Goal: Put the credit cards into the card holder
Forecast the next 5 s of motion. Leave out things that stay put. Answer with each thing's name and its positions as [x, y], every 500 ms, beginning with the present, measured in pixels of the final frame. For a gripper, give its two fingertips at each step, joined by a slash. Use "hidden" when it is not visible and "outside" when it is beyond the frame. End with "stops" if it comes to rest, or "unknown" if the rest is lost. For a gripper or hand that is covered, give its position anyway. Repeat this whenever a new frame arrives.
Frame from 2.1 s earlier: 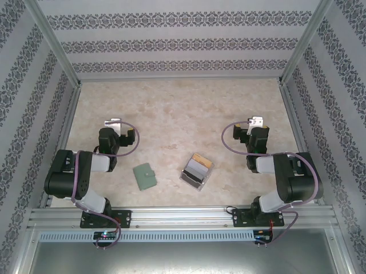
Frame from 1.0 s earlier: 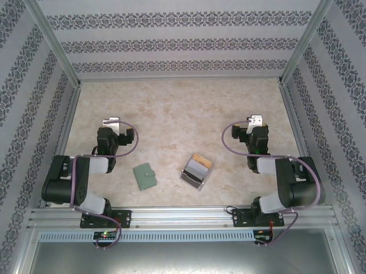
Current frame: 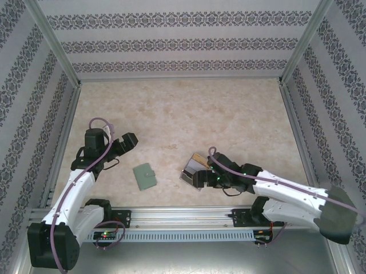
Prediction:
green card holder wallet: [145, 176] [145, 176] [145, 176] [145, 176] [145, 176] [146, 177] [150, 176] [154, 174] stops
clear plastic box of cards: [197, 171] [188, 161] [174, 144] [168, 135] stops
black credit card: [192, 178] [183, 168] [170, 150] [163, 142] stops
robot's left gripper: [122, 147]/[136, 139] [124, 153]/[138, 144] [125, 158]/[138, 148] [131, 171]/[144, 160] [133, 177]/[144, 168] [137, 177]/[145, 170] [141, 177]/[148, 172] [149, 169]/[151, 168] stops
robot's right gripper: [196, 180]/[214, 181] [177, 179]/[194, 180] [168, 148]/[181, 153] [166, 151]/[178, 153] [156, 169]/[162, 169] [150, 171]/[154, 171] [156, 175]/[160, 175] [159, 174]/[162, 174] [157, 170]/[164, 171] [157, 172]/[162, 172] [170, 171]/[170, 171]

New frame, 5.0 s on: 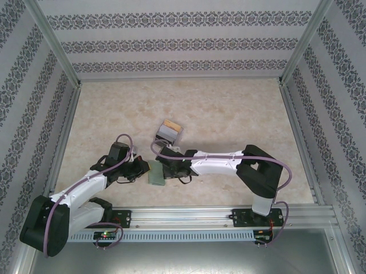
green card holder wallet: [157, 173] [165, 172] [169, 171] [169, 171] [171, 171] [178, 171] stops
clear plastic box of cards: [169, 135] [169, 135] [169, 135] [169, 135] [169, 135] [169, 135] [169, 135] [171, 136] [181, 137] [188, 138] [188, 137]
black credit card: [164, 142] [164, 142] [164, 142] [164, 142] [164, 142] [164, 142] [164, 142] [166, 141] [176, 141] [182, 142] [182, 141]
robot's left gripper: [150, 169]/[150, 169] [157, 169]/[157, 169] [159, 165]/[164, 162] [154, 166]/[160, 164] [154, 165]/[163, 163] [154, 157]/[166, 152] [149, 142]/[162, 130] [156, 137]/[166, 125] [175, 130]/[185, 119] [178, 123]/[190, 113] [167, 141]/[178, 129]
robot's right gripper: [171, 171]/[171, 171] [186, 171]/[186, 171] [200, 171]/[202, 171] [171, 162]/[181, 161] [187, 174]/[189, 174] [198, 165]/[205, 165] [184, 122]/[195, 123] [175, 118]/[185, 121] [190, 128]/[199, 133] [205, 124]/[214, 128] [188, 133]/[196, 133]

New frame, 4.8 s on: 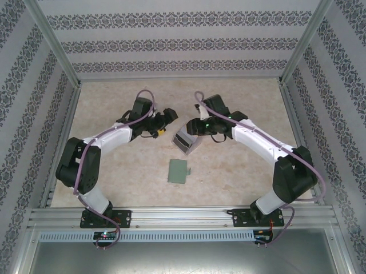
clear plastic box of cards: [188, 138] [189, 137] [193, 135] [195, 134] [195, 134] [196, 134] [197, 133] stops
black credit card: [182, 142] [183, 140] [186, 136] [188, 136] [188, 136] [188, 136] [189, 136] [189, 136] [188, 133] [189, 130] [190, 126]
robot's left gripper: [166, 129]/[177, 118] [176, 138]/[185, 126] [178, 130]/[187, 118] [144, 132]/[157, 119] [134, 137]/[149, 125] [133, 137]/[148, 125] [133, 137]/[148, 125] [135, 138]/[149, 126] [136, 137]/[151, 126] [153, 130]/[164, 121] [177, 127]/[183, 119]
robot's right gripper: [189, 129]/[197, 129] [193, 136]/[201, 135] [191, 137]/[199, 135] [184, 134]/[191, 132] [184, 134]/[191, 131] [186, 134]/[193, 130] [189, 132]/[193, 130] [191, 132]/[192, 131] [190, 130]/[191, 130] [194, 125]/[195, 125] [196, 125]/[196, 125]

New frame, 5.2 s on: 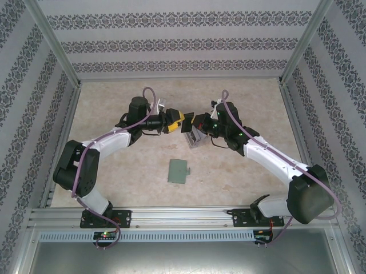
black credit card: [187, 123] [186, 121] [186, 120] [188, 120] [188, 137] [191, 161] [197, 170] [198, 170] [198, 170] [197, 170] [199, 167]
robot's left gripper: [181, 124]/[184, 118] [182, 124]/[186, 117] [183, 121]/[184, 120] [186, 119]/[186, 119] [174, 132]/[179, 126] [161, 151]/[173, 147] [163, 162]/[183, 164] [168, 165]/[188, 170] [165, 163]/[183, 168] [164, 159]/[174, 162] [162, 163]/[162, 163]
robot's right gripper: [193, 121]/[193, 121] [192, 118]/[192, 118] [192, 119]/[192, 120] [192, 119]/[194, 121] [194, 132]/[194, 132] [189, 160]/[189, 160] [200, 168]/[200, 168] stops

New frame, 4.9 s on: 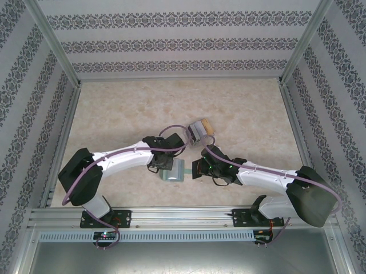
green card holder wallet: [173, 170] [185, 167] [191, 166] stops
black credit card: [197, 169] [204, 159] [204, 161] [203, 162] [203, 164] [196, 162] [193, 159] [196, 157] [202, 163] [205, 163] [205, 161]
robot's left gripper: [161, 163]/[162, 163] [174, 160]/[175, 160] [180, 160]/[180, 160] [179, 161]/[179, 160] [179, 161]/[179, 161] [178, 162]/[179, 162] stops
robot's right gripper: [201, 166]/[201, 166] [207, 157]/[207, 157] [206, 158]/[206, 158] [206, 160]/[206, 160] [205, 161]/[205, 161] [199, 158]/[199, 158] [192, 159]/[192, 159] [205, 153]/[205, 153] [208, 163]/[208, 163] [206, 160]/[206, 160] [208, 157]/[208, 157]

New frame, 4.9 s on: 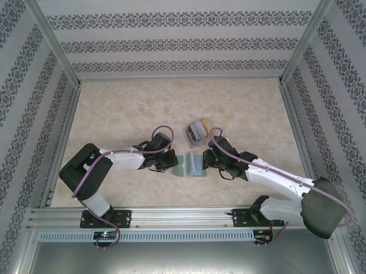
black credit card: [205, 160] [203, 163] [203, 162] [198, 162] [190, 159] [184, 155] [184, 157] [186, 160] [188, 162] [187, 163] [185, 163]
robot's left gripper: [176, 164]/[177, 163] [177, 164]/[177, 163] [177, 164]/[177, 163] [177, 164]/[177, 163] [177, 164]/[177, 164] [177, 163]/[177, 163] [177, 163]/[177, 163] [169, 162]/[172, 161] [168, 164]/[169, 164] stops
robot's right gripper: [208, 157]/[208, 157] [206, 160]/[206, 160] [205, 157]/[205, 157] [200, 158]/[201, 158] [192, 157]/[193, 157] [185, 153]/[185, 153] [193, 156]/[193, 156] [190, 159]/[190, 159] stops

